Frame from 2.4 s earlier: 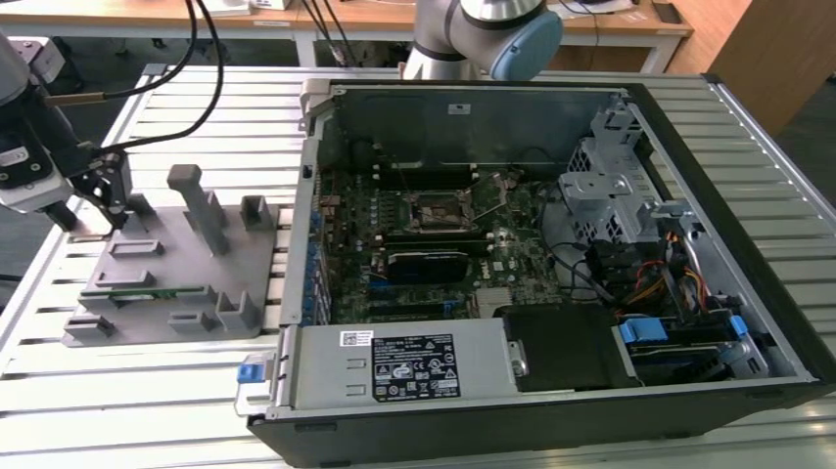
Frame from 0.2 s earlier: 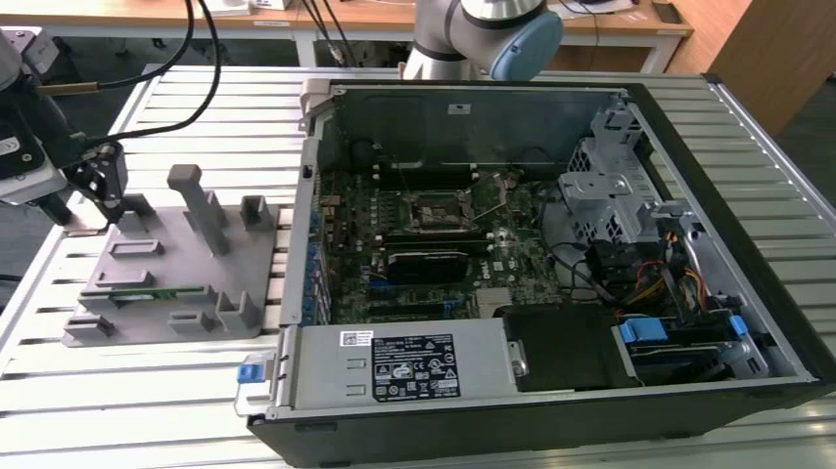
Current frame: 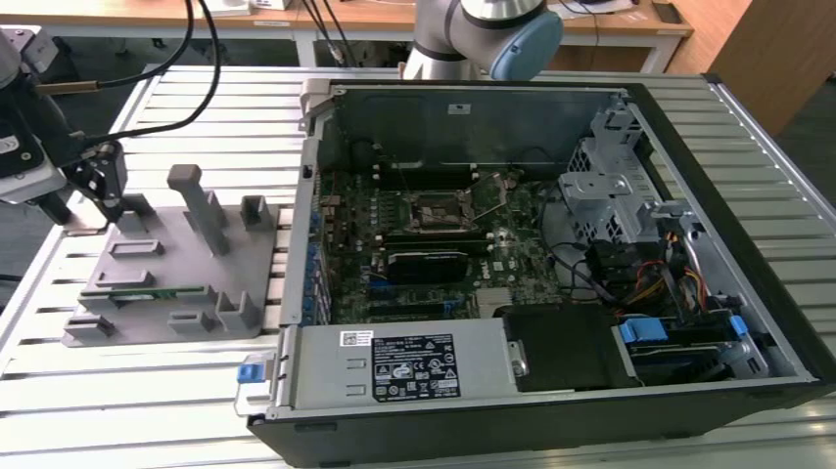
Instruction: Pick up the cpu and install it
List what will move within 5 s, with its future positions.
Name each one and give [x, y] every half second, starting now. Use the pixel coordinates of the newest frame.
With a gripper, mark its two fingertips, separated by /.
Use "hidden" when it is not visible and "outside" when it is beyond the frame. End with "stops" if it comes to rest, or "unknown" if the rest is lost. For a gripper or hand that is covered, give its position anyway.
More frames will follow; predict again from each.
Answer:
silver square cpu: [86, 215] [84, 214] [82, 212] [80, 210] [75, 204] [70, 199] [66, 193] [60, 188] [53, 181] [46, 172] [39, 164]
gripper: [114, 226]/[71, 228] [113, 224]/[69, 227] [112, 223]/[68, 225] [110, 220]/[66, 222] [107, 216]/[61, 217] [103, 210]/[57, 212] [98, 203]/[51, 205] [92, 196]/[45, 198] [87, 190]/[39, 191] [82, 183]/[33, 184] [76, 174]/[26, 176]

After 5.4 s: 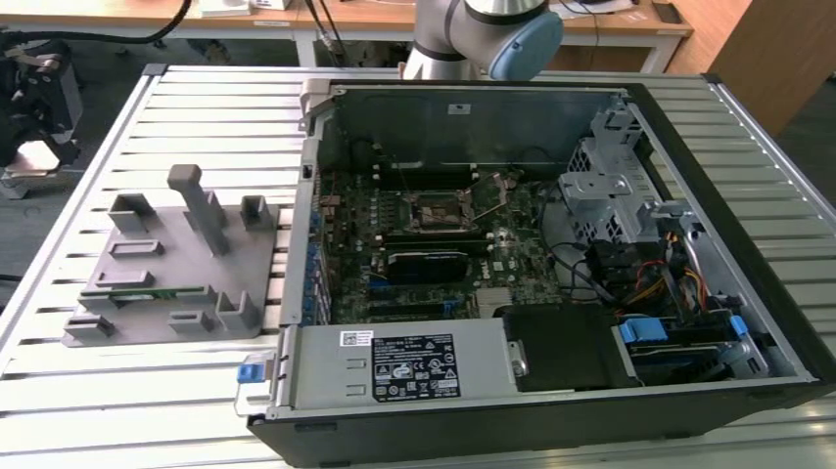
silver square cpu: [33, 158] [23, 147] [14, 135] [7, 127] [8, 122] [19, 122] [27, 122] [36, 122] [44, 122] [53, 122] [60, 122]
gripper: [71, 167]/[20, 169] [64, 157]/[11, 158] [55, 145]/[1, 147] [47, 134]/outside [50, 133]/outside [64, 132]/[9, 134] [75, 132]/[20, 133] [83, 132]/[28, 133] [88, 132]/[33, 133] [95, 132]/[40, 133] [102, 132]/[48, 133]

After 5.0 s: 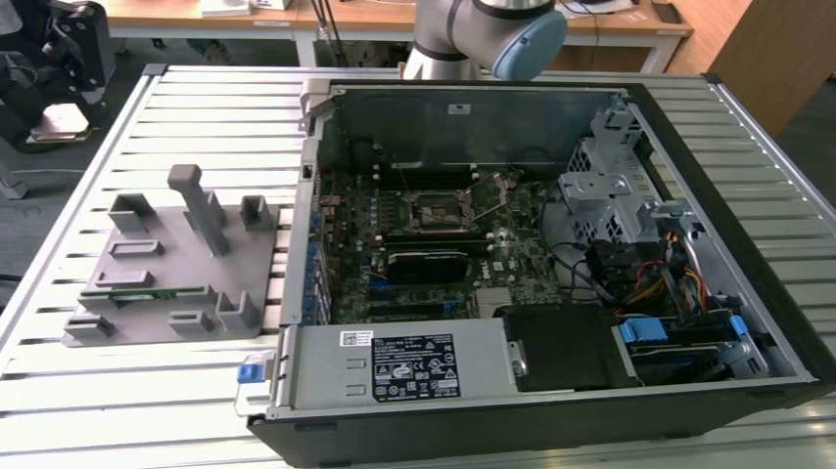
silver square cpu: [60, 122] [67, 122] [75, 122] [84, 122] [92, 122] [101, 122] [109, 122] [118, 122] [126, 122] [135, 122] [143, 122]
gripper: [102, 132]/[48, 133] [109, 132]/[55, 133] [116, 132]/[61, 133] [123, 132]/[69, 133] [131, 132]/[78, 133] [139, 132]/[86, 133] [147, 132]/[94, 133] [156, 132]/[103, 133] [164, 132]/[112, 133] [173, 131]/[120, 132] [181, 131]/[128, 132]

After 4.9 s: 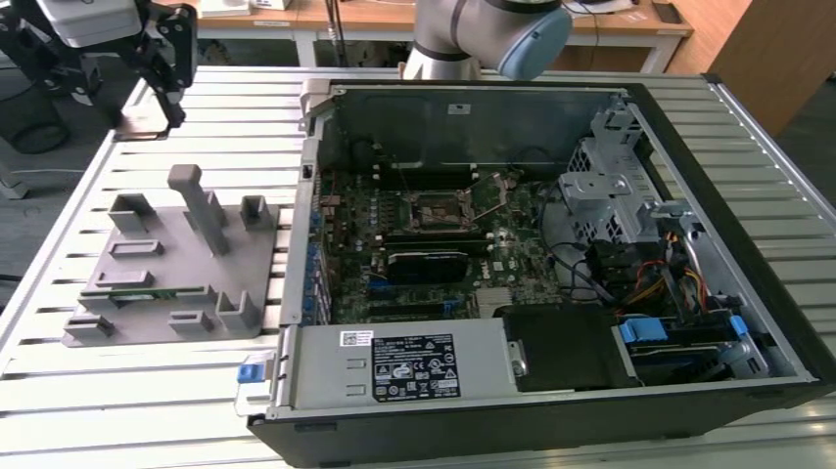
silver square cpu: [141, 122] [150, 122] [159, 122] [169, 122] [183, 122] [191, 122] [199, 122] [206, 122] [214, 122] [221, 122] [229, 122]
gripper: [179, 131]/[126, 132] [187, 131]/[135, 132] [195, 131]/[143, 132] [203, 131]/[152, 132] [218, 131]/[166, 132] [225, 131]/[174, 132] [232, 131]/[181, 132] [240, 131]/[189, 132] [247, 131]/[196, 132] [255, 131]/[204, 132] [262, 131]/[212, 132]

